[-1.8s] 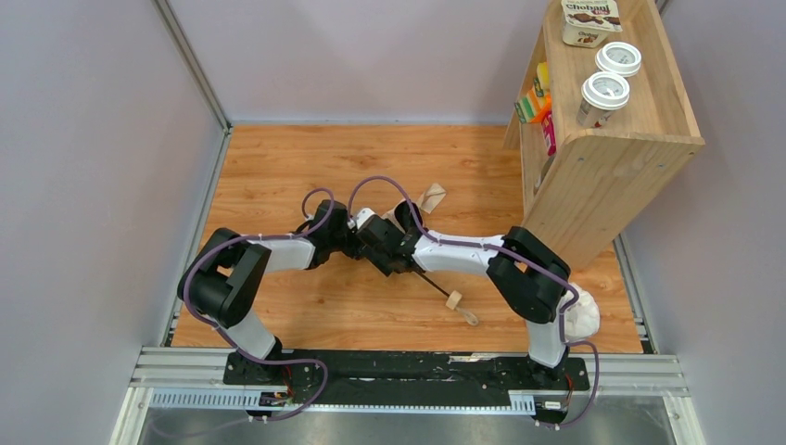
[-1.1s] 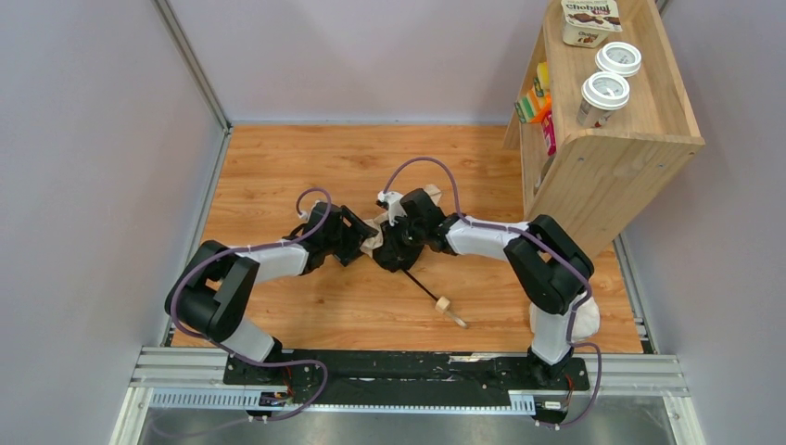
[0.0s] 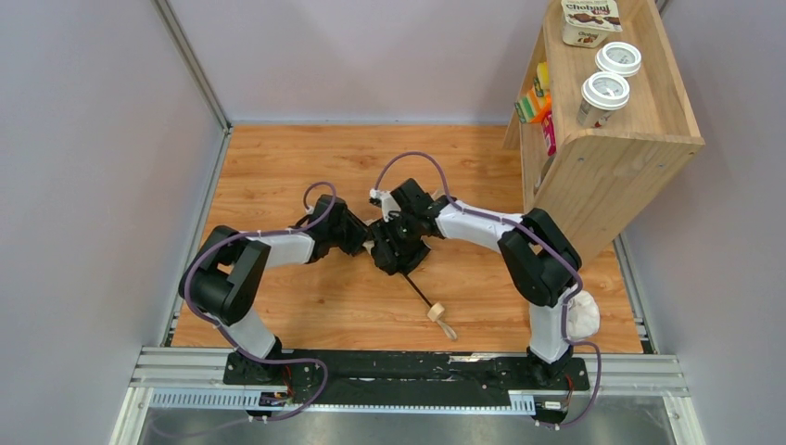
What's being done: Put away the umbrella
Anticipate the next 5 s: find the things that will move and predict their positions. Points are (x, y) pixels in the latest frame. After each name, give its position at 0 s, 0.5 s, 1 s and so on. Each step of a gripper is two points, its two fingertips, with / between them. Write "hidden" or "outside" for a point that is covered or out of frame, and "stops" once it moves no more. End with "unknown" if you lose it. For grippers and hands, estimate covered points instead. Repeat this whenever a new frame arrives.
robot's left gripper: (372, 246)/(378, 238) (372, 246)/(378, 238) (371, 249)/(377, 240) (372, 247)/(378, 239) (358, 254)/(372, 236) (369, 249)/(371, 245) (373, 245)/(373, 245) (371, 249)/(371, 249) (351, 255)/(363, 237) (362, 238)/(372, 220) (370, 242)/(385, 222)
robot's right gripper: (377, 264)/(391, 255) (365, 265)/(387, 237) (378, 255)/(397, 238) (384, 250)/(386, 248) (373, 251)/(376, 249) (375, 252)/(377, 251) (371, 254)/(387, 248) (386, 259)/(393, 253) (389, 250)/(393, 248) stops

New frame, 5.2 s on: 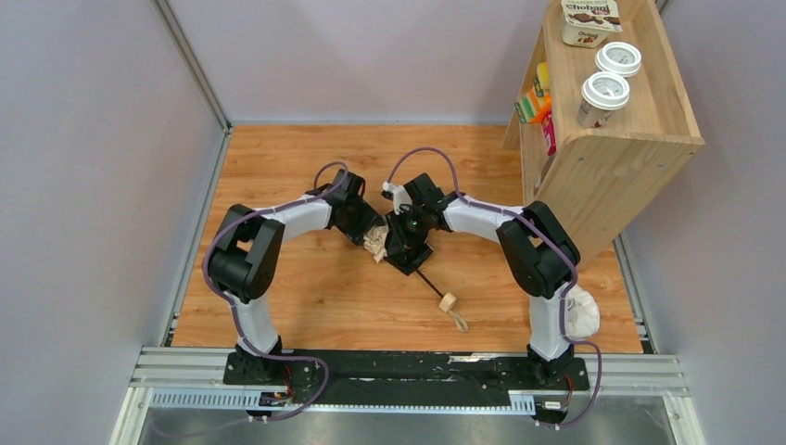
black and beige folding umbrella: (403, 251) (410, 250) (416, 245) (413, 246) (406, 260) (399, 274) (397, 273) (398, 272) (401, 268) (403, 264) (400, 272)
robot's left gripper: (372, 244)/(383, 232) (384, 241)/(390, 234) (385, 241)/(390, 233) (383, 243)/(389, 235) (362, 259)/(378, 241) (366, 268)/(381, 249) (380, 257)/(384, 250) (377, 262)/(383, 254) (376, 265)/(382, 256) (373, 265)/(384, 247) (370, 265)/(386, 248)
robot's right gripper: (389, 255)/(393, 253) (385, 264)/(407, 247) (384, 263)/(405, 239) (400, 253)/(404, 249) (385, 264)/(389, 262) (375, 269)/(378, 269) (379, 267)/(384, 267) (366, 280)/(387, 257) (379, 283)/(395, 260) (384, 275)/(392, 265) (376, 274)/(383, 269)

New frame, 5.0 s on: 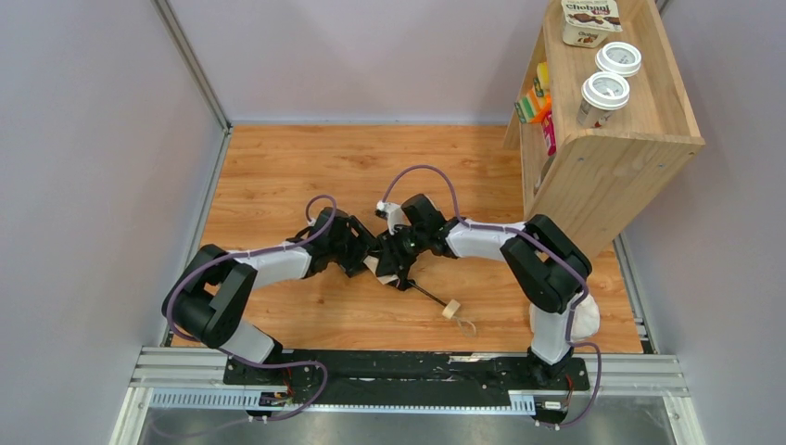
robot's left gripper: (370, 266)/(385, 248) (382, 257)/(384, 255) (379, 262)/(383, 257) (373, 259)/(378, 253) (377, 263)/(381, 256) (375, 265)/(389, 247) (384, 257)/(385, 256) (380, 262)/(384, 258) (374, 263)/(381, 252) (370, 270)/(386, 253) (384, 258)/(384, 258)
robot's right gripper: (376, 274)/(383, 269) (379, 275)/(385, 272) (374, 282)/(393, 263) (372, 274)/(394, 257) (383, 273)/(389, 268) (382, 273)/(387, 269) (383, 275)/(390, 271) (377, 281)/(399, 261) (385, 269)/(388, 266) stops

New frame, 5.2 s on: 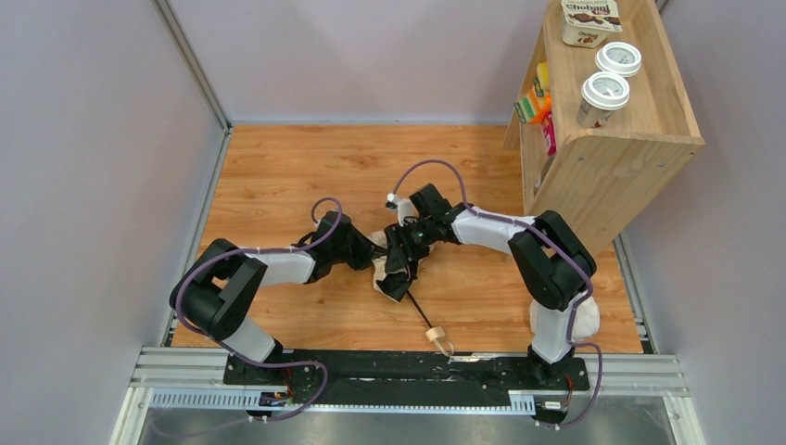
robot's left gripper: (386, 256)/(386, 255) (385, 256)/(386, 254) (367, 265)/(382, 247) (370, 268)/(387, 251) (388, 257)/(388, 257) (388, 258)/(389, 257) (384, 257)/(385, 254) (370, 266)/(386, 249) (383, 261)/(386, 257) (388, 258)/(388, 258) (382, 254)/(382, 254)
robot's right gripper: (385, 271)/(397, 266) (384, 279)/(401, 265) (385, 273)/(390, 269) (389, 276)/(393, 274) (393, 276)/(397, 274) (381, 287)/(401, 269) (394, 269)/(398, 265) (389, 272)/(394, 268) (389, 277)/(393, 275) (384, 287)/(404, 274) (390, 271)/(404, 258)

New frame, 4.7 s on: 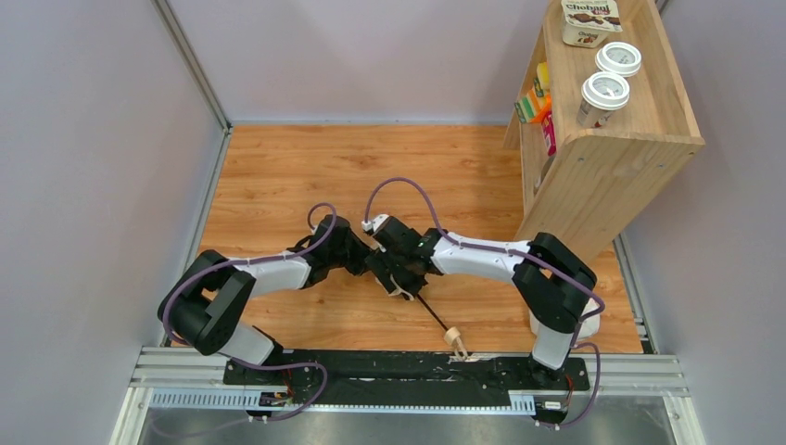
robot's left gripper: (386, 260)/(386, 260) (382, 254)/(382, 254) (376, 261)/(381, 251) (376, 271)/(391, 253) (383, 267)/(390, 258) (382, 271)/(389, 261) (381, 276)/(387, 265) (379, 274)/(384, 263) (373, 272)/(388, 255) (382, 267)/(389, 258) (382, 272)/(389, 262)
robot's right gripper: (386, 285)/(409, 265) (383, 277)/(405, 258) (392, 265)/(394, 263) (387, 274)/(391, 272) (384, 277)/(388, 277) (378, 282)/(395, 268) (381, 295)/(399, 274) (384, 286)/(393, 275) (384, 280)/(392, 274) (381, 281)/(388, 279) (380, 294)/(396, 279)

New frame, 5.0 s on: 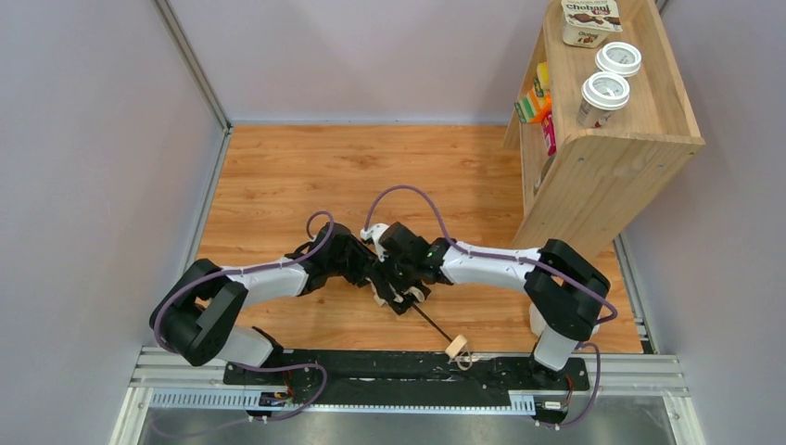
black and beige folding umbrella: (403, 289) (404, 280) stops
robot's left gripper: (382, 273)/(388, 263) (380, 273)/(385, 261) (375, 275)/(388, 256) (367, 253)/(385, 241) (378, 256)/(392, 241) (386, 250)/(393, 241) (392, 245)/(397, 239) (384, 241)/(388, 234) (378, 250)/(382, 242) (374, 257)/(377, 248) (372, 265)/(382, 244)
robot's right gripper: (380, 295)/(396, 279) (390, 281)/(398, 270) (393, 281)/(401, 271) (384, 275)/(391, 270) (385, 278)/(392, 274) (384, 275)/(391, 269) (389, 273)/(396, 266) (380, 265)/(399, 250) (375, 276)/(392, 257) (379, 271)/(393, 252) (384, 271)/(389, 264)

